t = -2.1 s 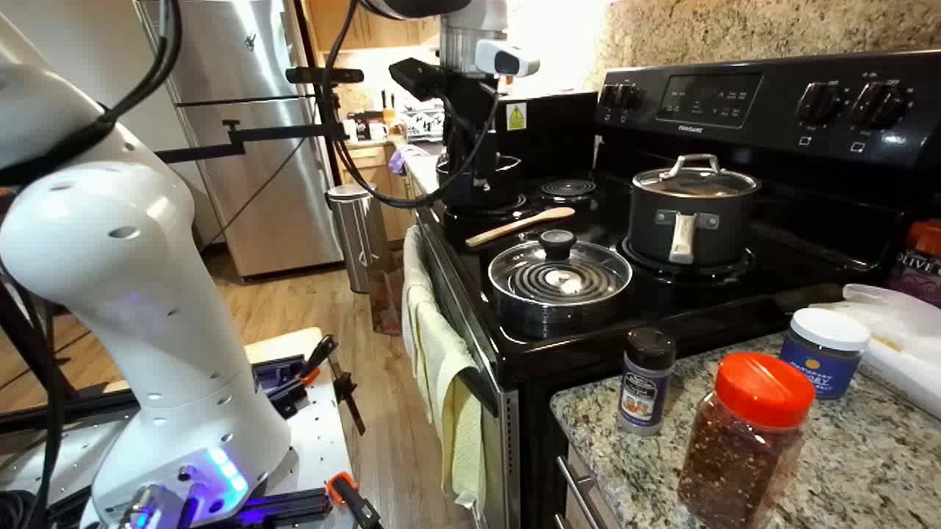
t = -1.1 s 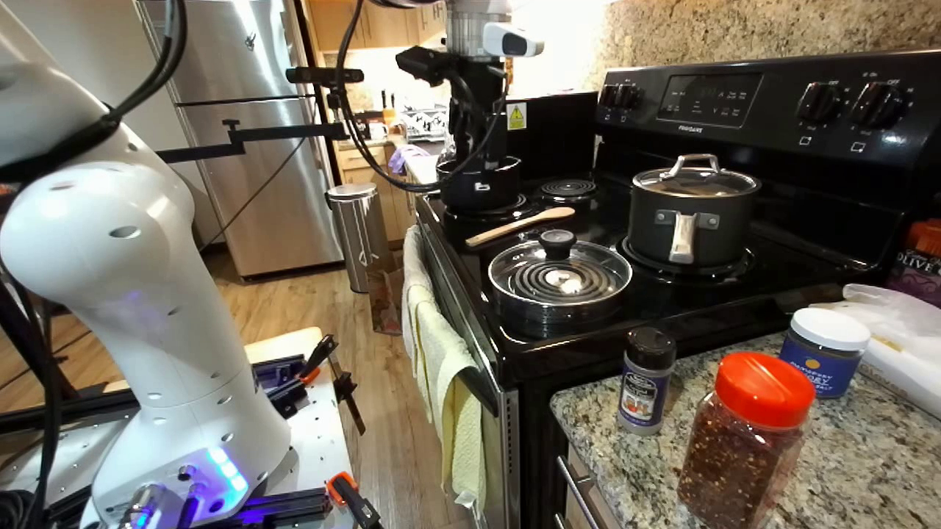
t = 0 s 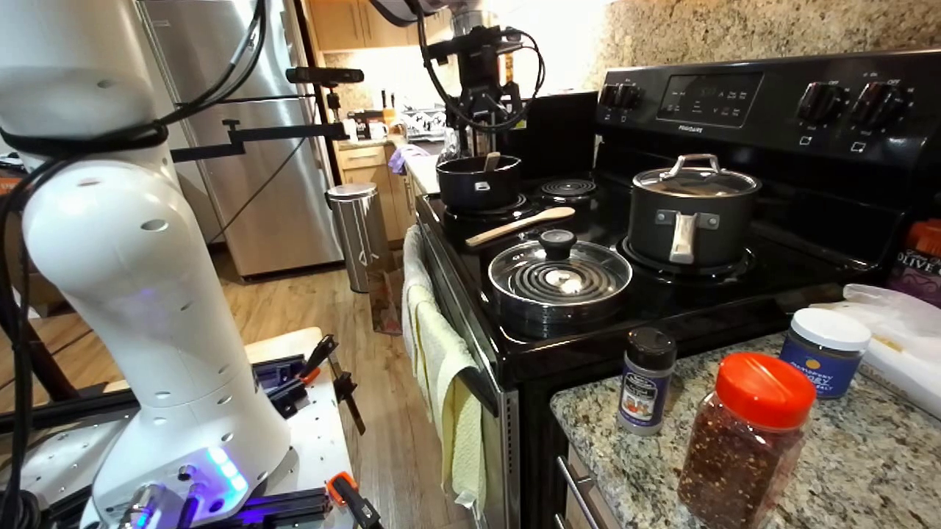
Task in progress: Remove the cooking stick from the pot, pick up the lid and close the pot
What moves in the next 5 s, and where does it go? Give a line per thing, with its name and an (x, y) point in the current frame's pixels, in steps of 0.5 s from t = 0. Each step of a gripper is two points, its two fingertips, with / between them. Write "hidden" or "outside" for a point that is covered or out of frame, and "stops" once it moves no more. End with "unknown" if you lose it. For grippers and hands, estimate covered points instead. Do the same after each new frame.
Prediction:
wooden slotted spoon: (487, 169) (487, 169) (487, 169) (487, 169) (489, 169) (494, 168) (494, 163) (493, 154) (495, 132) (516, 110) (532, 122)
gripper: (507, 144)/(467, 150) (514, 149)/(472, 157) (516, 150)/(474, 157) (521, 157)/(481, 162) (520, 163)/(493, 167) (514, 166)/(501, 167) (515, 164)/(502, 165) (505, 149)/(492, 149) (502, 129)/(489, 129) (520, 113)/(506, 112) (542, 143)/(529, 139)

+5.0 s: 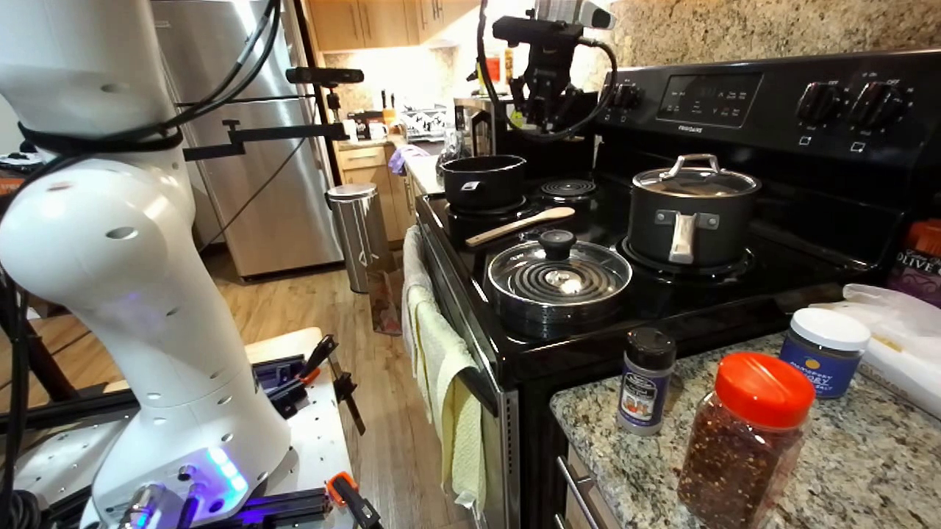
wooden slotted spoon: (532, 122) (538, 167) (536, 189) (533, 209) (531, 224) stops
gripper: (542, 143)/(529, 139) (524, 179)/(513, 175) (493, 204)/(484, 198) (498, 227)/(490, 221) (503, 232)/(489, 221) (512, 225)/(488, 207) (529, 177)/(502, 163) (548, 139)/(518, 126) (567, 137)/(537, 121) (566, 146)/(537, 128) (560, 142)/(533, 126)

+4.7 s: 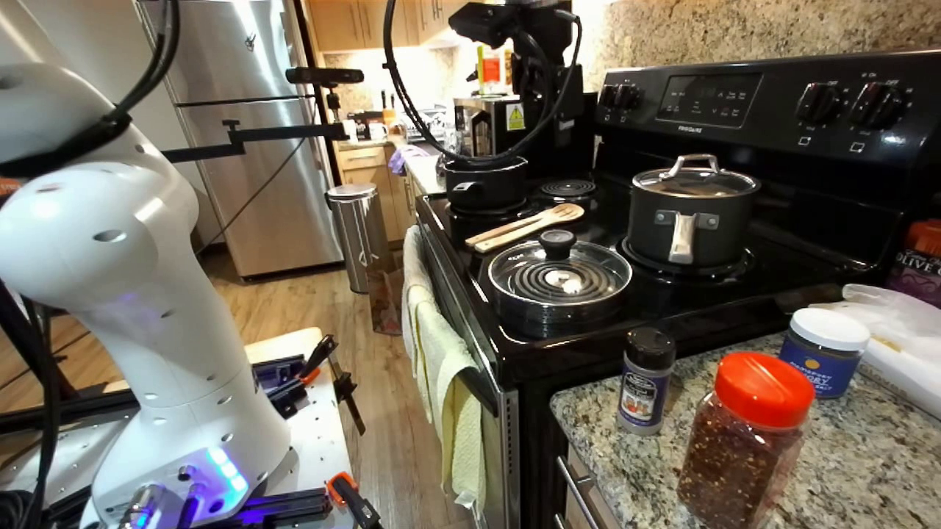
glass lid with black knob: (560, 276) (560, 276) (560, 276) (560, 276) (560, 276) (560, 276) (560, 276) (560, 276) (565, 274) (570, 256) (543, 210)
gripper: (561, 145)/(533, 128) (582, 142)/(556, 128) (604, 175)/(584, 157) (579, 220)/(564, 196) (548, 244)/(534, 220) (539, 246)/(520, 225) (554, 250)/(531, 229) (564, 258)/(544, 241) (567, 259)/(551, 245) (577, 242)/(561, 228) (552, 183)/(536, 173)

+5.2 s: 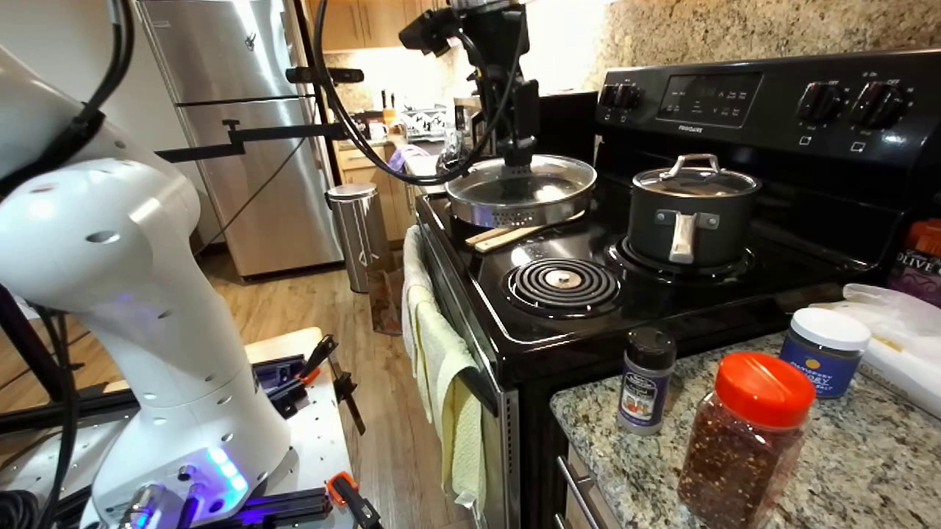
glass lid with black knob: (520, 190) (515, 186) (520, 206) (509, 142) (488, 113) (483, 126) (487, 136) (487, 136) (487, 136) (484, 137) (484, 144)
gripper: (524, 165)/(508, 156) (518, 161)/(502, 152) (523, 182)/(509, 171) (513, 112)/(493, 112) (490, 85)/(467, 91) (490, 105)/(467, 110) (493, 114)/(470, 118) (493, 115)/(470, 119) (492, 113)/(470, 119) (490, 117)/(469, 122) (492, 124)/(471, 129)

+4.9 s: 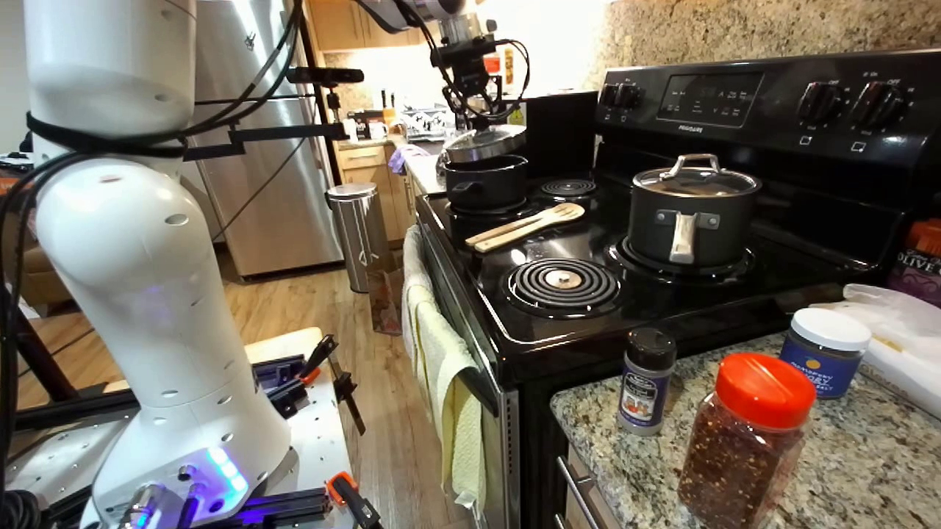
gripper: (493, 124)/(471, 128) (489, 130)/(467, 134) (487, 135)/(465, 139) (488, 133)/(466, 137) (495, 130)/(473, 134) (497, 134)/(474, 138) (494, 135)/(472, 139) (494, 139)/(472, 141) (496, 144)/(474, 146) stops

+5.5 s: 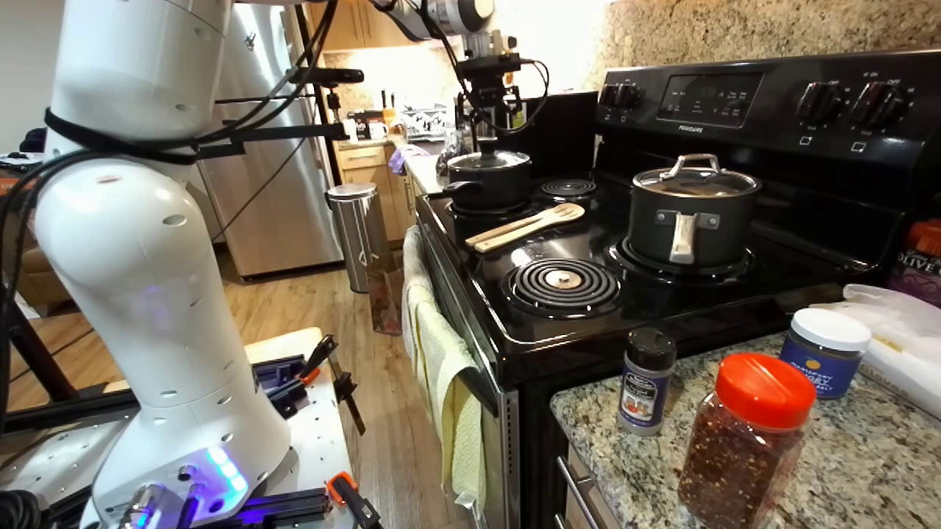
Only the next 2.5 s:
gripper: (510, 131)/(476, 135) (524, 97)/(488, 107) (548, 63)/(510, 77) (554, 74)/(515, 88) (536, 74)/(500, 87) (507, 69)/(473, 86)

